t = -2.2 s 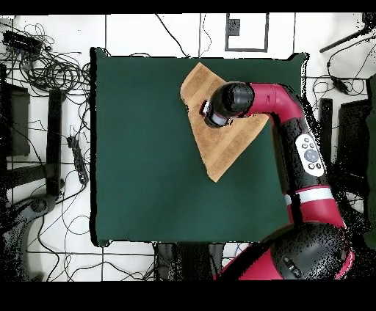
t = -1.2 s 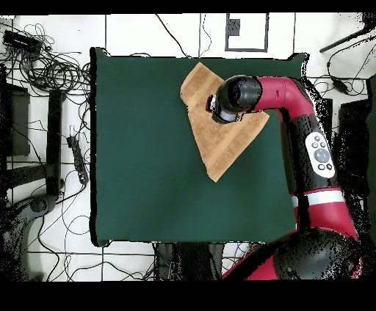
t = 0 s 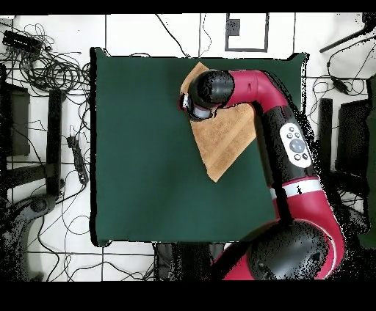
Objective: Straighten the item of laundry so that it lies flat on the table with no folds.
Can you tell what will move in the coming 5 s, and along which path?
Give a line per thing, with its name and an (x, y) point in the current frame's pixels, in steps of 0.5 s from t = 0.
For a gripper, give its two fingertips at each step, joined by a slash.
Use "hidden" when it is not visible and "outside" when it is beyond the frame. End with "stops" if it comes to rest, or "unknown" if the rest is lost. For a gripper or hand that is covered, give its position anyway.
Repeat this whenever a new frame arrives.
gripper: (185, 109)/(196, 112) (176, 109)/(187, 112) (179, 107)/(190, 109) (188, 102)/(199, 106) (191, 101)/(202, 105) (183, 105)/(193, 108) (174, 107)/(185, 110) stops

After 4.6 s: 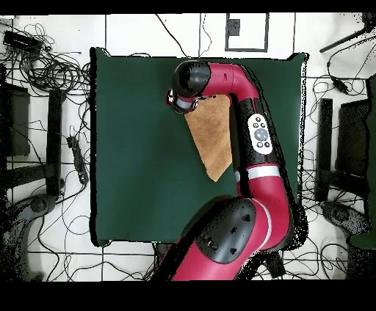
gripper: (175, 108)/(185, 111) (175, 108)/(185, 111) (175, 108)/(185, 111) (175, 108)/(185, 111) (175, 108)/(185, 111) (175, 108)/(185, 111) (184, 110)/(184, 110) (184, 110)/(184, 110) (183, 111)/(183, 111) (182, 111)/(182, 111) (173, 114)/(173, 114)

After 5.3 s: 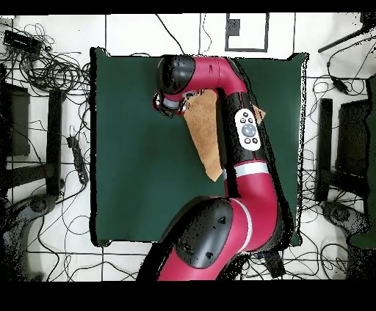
gripper: (170, 117)/(170, 117) (172, 116)/(172, 116) (183, 111)/(183, 111) (184, 110)/(184, 110) (184, 109)/(184, 109) (184, 109)/(184, 109) (184, 108)/(184, 108) (183, 108)/(183, 108) (175, 105)/(185, 109) stops

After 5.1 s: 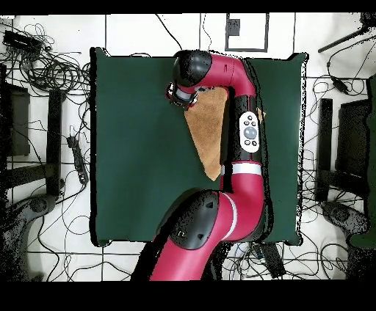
gripper: (175, 104)/(185, 109) (175, 104)/(185, 108) (175, 104)/(185, 108) (175, 104)/(185, 108) (175, 104)/(185, 108) (175, 104)/(185, 108) (175, 104)/(185, 108) (175, 104)/(185, 108) (184, 107)/(184, 107) stops

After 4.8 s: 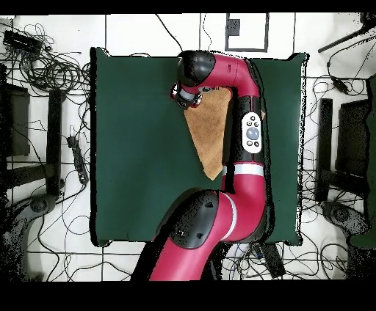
gripper: (184, 107)/(184, 107) (184, 107)/(184, 107) (184, 107)/(184, 107) (184, 107)/(184, 107) (184, 107)/(184, 107) (184, 107)/(184, 107) (184, 107)/(184, 107) (183, 107)/(183, 107) (183, 107)/(183, 107) (181, 106)/(181, 106) (168, 107)/(168, 107)

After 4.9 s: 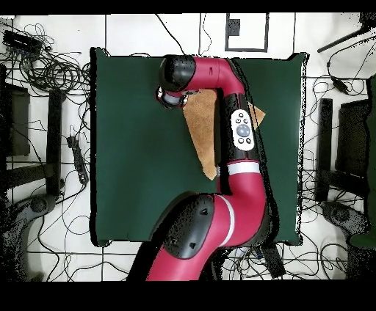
gripper: (170, 106)/(170, 106) (159, 106)/(159, 106) (162, 103)/(162, 103) (181, 97)/(181, 97) (196, 97)/(196, 97) (196, 96)/(196, 96) (186, 96)/(186, 96) (184, 100)/(184, 100) (184, 106)/(184, 106) (183, 111)/(183, 111) (178, 109)/(185, 110)

